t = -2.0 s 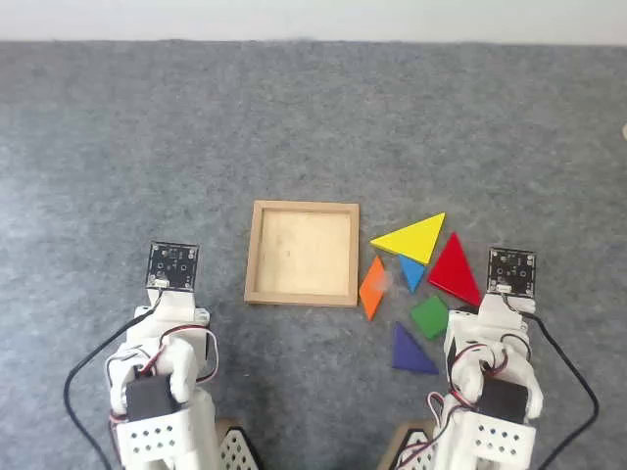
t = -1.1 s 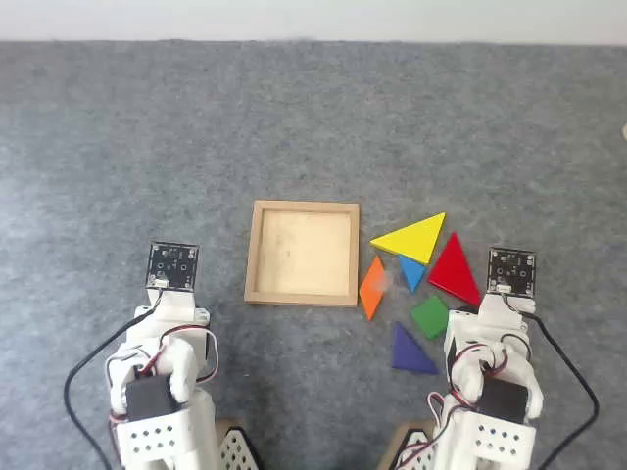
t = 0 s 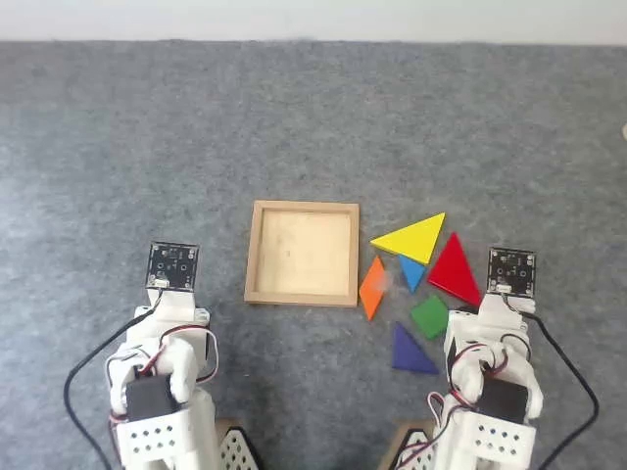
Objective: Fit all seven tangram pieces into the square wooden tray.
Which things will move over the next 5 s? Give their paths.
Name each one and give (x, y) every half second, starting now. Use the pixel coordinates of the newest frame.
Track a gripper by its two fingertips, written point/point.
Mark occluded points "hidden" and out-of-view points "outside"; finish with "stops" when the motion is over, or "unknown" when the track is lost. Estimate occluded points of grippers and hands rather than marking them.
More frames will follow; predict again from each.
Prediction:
red large triangle: (455, 272) (455, 272) (455, 272) (455, 272) (455, 272) hidden hidden hidden hidden hidden (464, 288)
left gripper: (184, 313)/(190, 313) (184, 313)/(190, 313) (184, 313)/(190, 313) (184, 313)/(190, 313) (184, 313)/(190, 313) (185, 313)/(191, 313) (187, 313)/(193, 313) (190, 312)/(196, 313) (205, 294)/(211, 295) (219, 275)/(225, 276) (229, 264)/(235, 266)
right gripper: (482, 317)/(488, 317) (457, 317)/(469, 316) (432, 317)/(449, 314) (402, 304)/(437, 302) (388, 276)/(430, 274) (383, 244)/(423, 257) (390, 232)/(428, 257) (397, 221)/(433, 257) (398, 223)/(433, 258) stops

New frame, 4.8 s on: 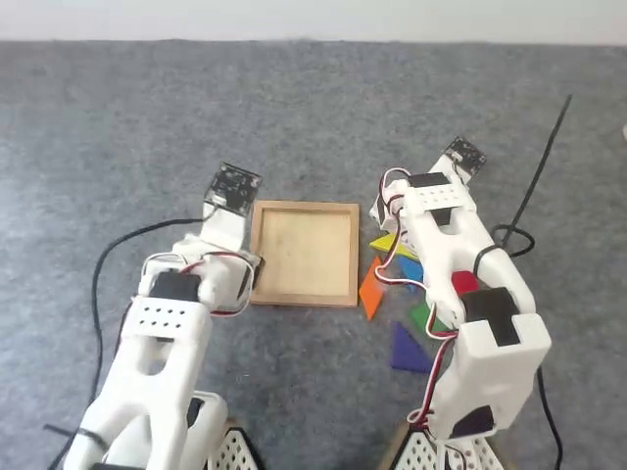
yellow large triangle: (412, 241) (413, 242) (419, 245) (420, 246) (420, 248) (420, 249) (424, 246) (429, 245) (431, 245) (433, 245) (446, 251)
red large triangle: (464, 288) (464, 288) (464, 288) (464, 288) (464, 288) (466, 287) (468, 284) (469, 282) (470, 281) (470, 280) (486, 288)
right gripper: (399, 225)/(433, 260) (401, 226)/(433, 260) (411, 229)/(438, 261) (403, 235)/(439, 252) (401, 235)/(437, 252) (412, 230)/(437, 261) (421, 227)/(444, 263) (423, 228)/(450, 261) (423, 230)/(455, 258) (422, 233)/(459, 255) (433, 244)/(473, 262)

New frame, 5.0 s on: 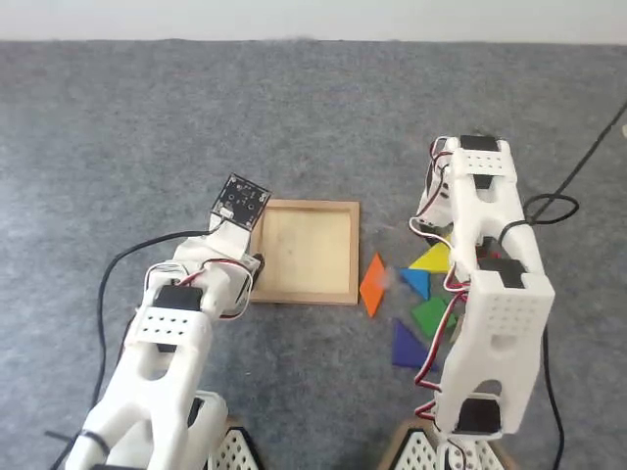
yellow large triangle: (446, 251) (447, 265) (448, 282) (438, 255) (428, 229) (424, 218) (424, 218) (424, 220) stops
red large triangle: (486, 288) hidden (494, 308) hidden hidden hidden hidden hidden hidden hidden hidden
light blue small triangle: (417, 279) (413, 290) (407, 309) stops
right gripper: (433, 244)/(473, 262) (431, 258)/(470, 271) (425, 278)/(464, 282) (421, 241)/(463, 246) (416, 205)/(461, 210) (414, 194)/(458, 200) (414, 202)/(453, 208) (412, 212)/(450, 217) (409, 222)/(448, 226) (409, 225)/(450, 232) (409, 225)/(453, 233)

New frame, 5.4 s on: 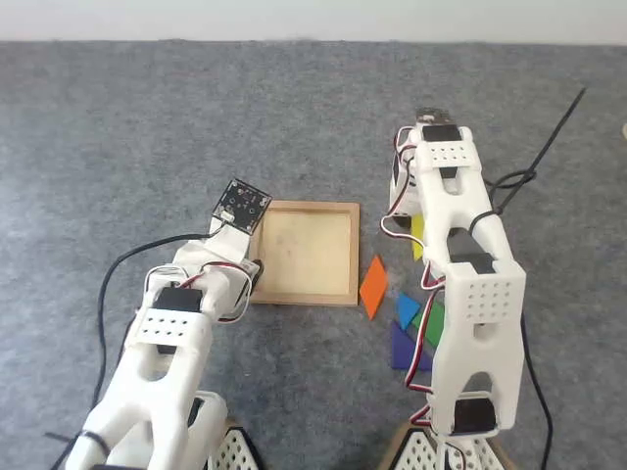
right gripper: (409, 226)/(450, 227) (409, 225)/(446, 215) (410, 223)/(447, 214) (416, 225)/(454, 218) (414, 225)/(457, 224) (414, 225)/(457, 224) (414, 217)/(454, 216) (413, 209)/(452, 207) (411, 212)/(450, 210) (410, 218)/(449, 215) (411, 218)/(450, 216)

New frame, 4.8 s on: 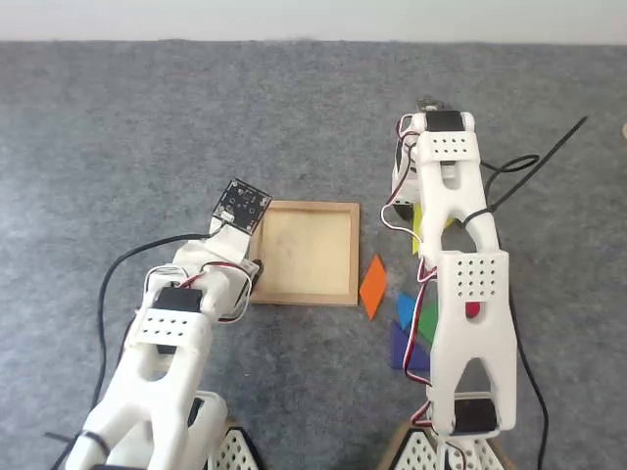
yellow large triangle: (428, 218) (428, 218) (428, 218) (428, 218) (428, 218) (427, 218) (426, 216) (412, 219) (350, 235) (298, 249) (286, 251)
left gripper: (232, 269)/(238, 272) (232, 269)/(238, 272) (231, 268)/(237, 271) (231, 268)/(237, 271) (231, 268)/(237, 271) (231, 268)/(237, 271) (231, 268)/(237, 271) (227, 269)/(233, 271) (208, 270)/(214, 272) (189, 271)/(195, 272) (174, 272)/(180, 273)
right gripper: (410, 218)/(450, 216) (411, 218)/(450, 216) (412, 219)/(452, 218) (412, 219)/(451, 218) (412, 219)/(450, 217) (411, 219)/(448, 216) (409, 218)/(446, 215) (395, 220)/(432, 217) (334, 234)/(371, 233) (283, 246)/(319, 245) (271, 246)/(308, 248)

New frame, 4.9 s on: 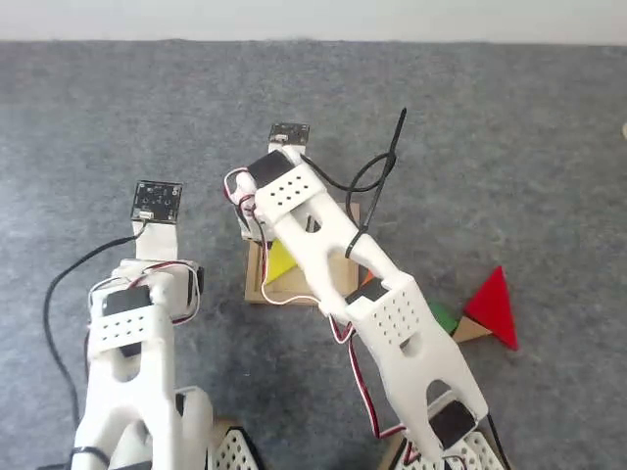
yellow large triangle: (287, 251) (283, 253) (283, 253) (283, 253) (283, 253) (282, 254) (277, 253) (272, 254) (270, 255) (267, 256) (264, 256)
square wooden tray: (303, 254) (303, 254) (303, 254) (303, 254) (303, 254) (302, 254) (299, 254) (291, 253) stops
left gripper: (174, 272)/(180, 273) (174, 272)/(180, 273) (178, 271)/(184, 272) (242, 257)/(248, 259) (277, 254)/(283, 256) (273, 250)/(279, 252) (270, 235)/(276, 237) (254, 232)/(260, 233) (265, 243)/(271, 245) (274, 248)/(279, 250) (267, 245)/(273, 247)
right gripper: (272, 246)/(309, 248) (267, 248)/(304, 250) (287, 212)/(324, 210) (351, 226)/(383, 222) (363, 244)/(390, 241) (362, 248)/(387, 246) (357, 250)/(382, 248) (355, 251)/(380, 248) (354, 251)/(380, 248) (353, 251)/(379, 248) (350, 243)/(376, 240)

